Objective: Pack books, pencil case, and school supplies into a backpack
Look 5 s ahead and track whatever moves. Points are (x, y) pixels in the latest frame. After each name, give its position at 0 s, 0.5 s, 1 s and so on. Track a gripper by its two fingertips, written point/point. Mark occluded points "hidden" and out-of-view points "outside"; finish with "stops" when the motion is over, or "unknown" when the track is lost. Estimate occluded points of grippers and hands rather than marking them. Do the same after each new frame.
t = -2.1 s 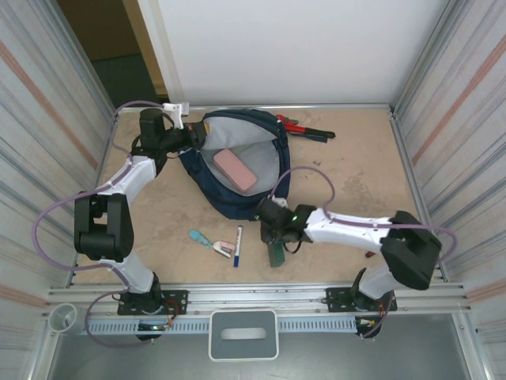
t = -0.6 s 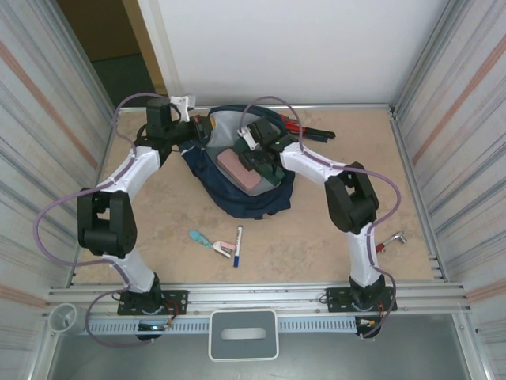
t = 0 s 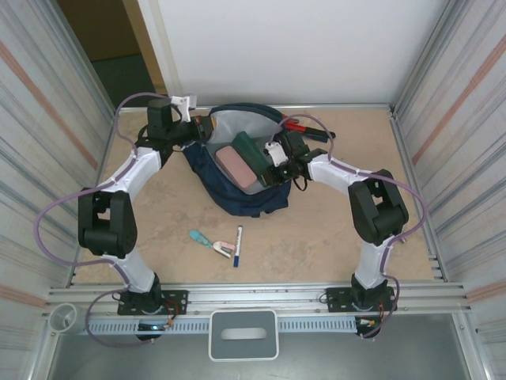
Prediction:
navy backpack: (239, 160) (240, 158) (243, 159) (246, 162) (249, 164) (248, 161) (240, 154) (241, 154) (236, 151) (224, 141) (225, 142)
dark green case: (254, 158) (256, 157) (258, 154) (261, 151) (262, 148) (259, 146) hidden hidden hidden hidden hidden
pink pencil case: (236, 167) (236, 166) (238, 167) (242, 170) (246, 172) (248, 173) (253, 167) hidden hidden hidden hidden
red and black pipe wrench: (304, 128) (304, 128) (304, 128) (304, 128) (304, 128) (301, 127) (286, 121) (286, 121) (285, 121) (278, 111) (274, 104)
left gripper: (214, 121)/(215, 125) (216, 119)/(217, 123) (219, 121)/(220, 125) (222, 126)/(224, 130) (225, 135)/(226, 139) (233, 160)/(232, 164) (248, 181)/(247, 186) (216, 165)/(216, 171) (216, 181)/(216, 187) (207, 162)/(208, 168) (210, 129)/(210, 135)
right gripper: (262, 180)/(267, 174) (261, 173)/(272, 178) (266, 168)/(277, 173) (275, 164)/(282, 162) (283, 161)/(286, 155) (288, 160)/(291, 153) (286, 147)/(288, 139) (267, 169)/(267, 162) (264, 165)/(265, 159) (256, 162)/(257, 155) (267, 168)/(268, 162)

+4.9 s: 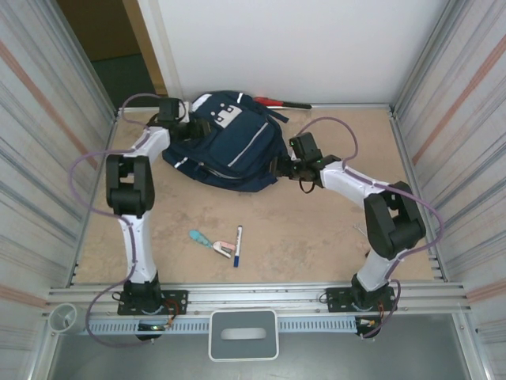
navy backpack: (225, 141) (225, 148) (226, 159) stops
red and black pipe wrench: (281, 103) (245, 107) hidden hidden hidden hidden hidden hidden hidden hidden hidden
left gripper: (210, 124)/(210, 130) (210, 150)/(211, 155) (230, 173)/(230, 179) (232, 188)/(229, 193) (221, 199)/(219, 203) (219, 192)/(217, 196) (221, 189)/(218, 192) stops
right gripper: (270, 169)/(271, 162) (253, 167)/(254, 161) (261, 147)/(262, 141) (266, 161)/(266, 154) (266, 175)/(266, 169) (256, 190)/(256, 184) (245, 188)/(245, 183) (237, 187)/(237, 182) (244, 187)/(243, 182) (257, 178)/(257, 174) (267, 175)/(267, 171)

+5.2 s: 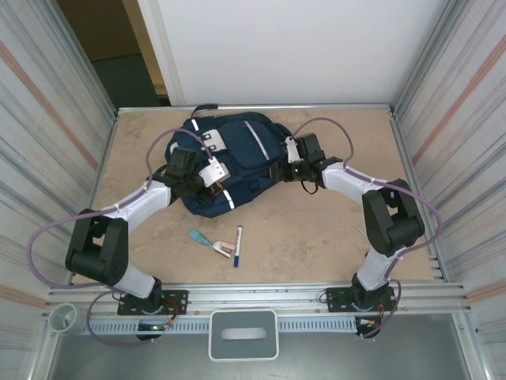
left gripper: (221, 188)/(219, 192) (221, 188)/(219, 192) (221, 188)/(219, 192) (222, 188)/(220, 192) (219, 186)/(217, 190) (225, 187)/(223, 191) (233, 188)/(231, 192) (235, 190)/(234, 194) (237, 193)/(235, 197) (238, 191)/(236, 194) (230, 184)/(229, 187)
right gripper: (270, 174)/(270, 169) (264, 179)/(264, 174) (269, 177)/(268, 173) (272, 176)/(271, 171) (278, 174)/(278, 170) (277, 178)/(277, 174) (273, 183)/(273, 179) (269, 184)/(269, 180) (265, 183)/(265, 179) (264, 180)/(264, 176) (268, 168)/(268, 165)

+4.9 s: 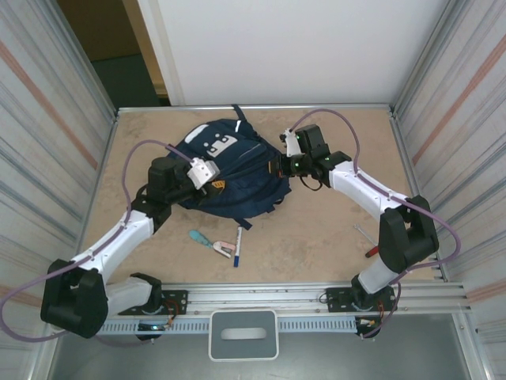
navy backpack: (230, 169) (227, 169) (239, 171) (256, 172) (250, 172) (244, 171) (239, 172) (233, 174) stops
left gripper: (225, 184)/(223, 188) (252, 183)/(252, 187) (258, 174)/(256, 178) (250, 171)/(249, 174) (245, 173)/(244, 177) (255, 176)/(254, 180) (243, 173)/(241, 177) (230, 174)/(229, 178) stops
right gripper: (269, 169)/(269, 165) (266, 168)/(266, 164) (273, 168)/(273, 164) (291, 165)/(292, 161) (285, 166)/(286, 162) (274, 166)/(275, 162) (271, 169)/(272, 164) (265, 175)/(265, 168) (255, 188)/(253, 181) (262, 179)/(260, 173) (272, 169)/(272, 162)

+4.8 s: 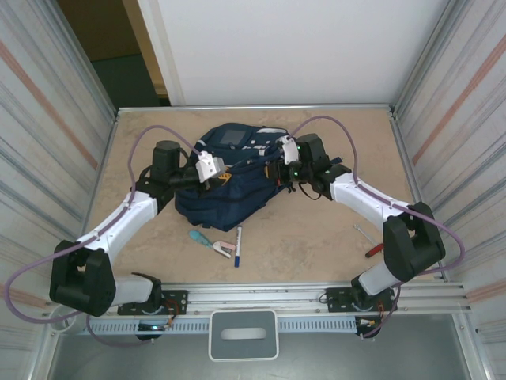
navy backpack: (234, 174) (237, 174) (239, 174) (246, 173) (258, 166) (250, 165) stops
left gripper: (231, 174)/(229, 178) (229, 174)/(228, 178) (229, 174)/(228, 178) (236, 172)/(234, 176) (233, 162)/(232, 166) (202, 160)/(202, 168) (195, 160)/(198, 169) (199, 161)/(202, 171) (208, 174)/(211, 183) (216, 184)/(218, 192) (220, 189)/(221, 197)
right gripper: (266, 174)/(265, 168) (282, 162)/(283, 154) (291, 149)/(276, 135) (297, 152)/(293, 145) (308, 164)/(310, 159) (291, 180)/(293, 174) (293, 169)/(295, 160) (271, 167)/(273, 158) (262, 178)/(262, 171) (262, 183)/(262, 176) (255, 183)/(256, 177)

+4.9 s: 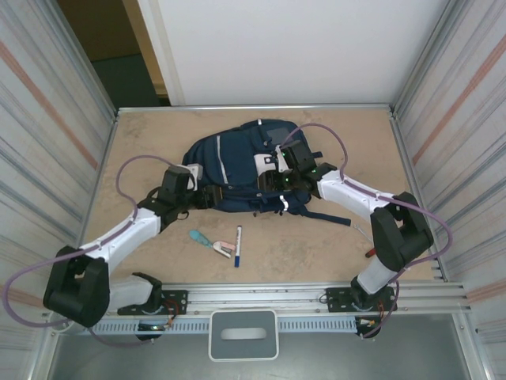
left gripper: (221, 188)/(221, 197) (217, 191)/(218, 198) (225, 189)/(225, 195) (233, 187)/(231, 193) (236, 185)/(233, 190) (232, 181)/(229, 186) (229, 178)/(225, 182) (228, 180)/(225, 184) (231, 179)/(228, 185) (228, 179)/(225, 184) (226, 176)/(224, 181)
right gripper: (258, 185)/(258, 179) (246, 176)/(247, 170) (245, 172)/(247, 167) (245, 168)/(247, 164) (245, 165)/(247, 161) (246, 164)/(249, 160) (247, 163)/(250, 159) (248, 163)/(251, 159) (249, 163)/(251, 159) stops

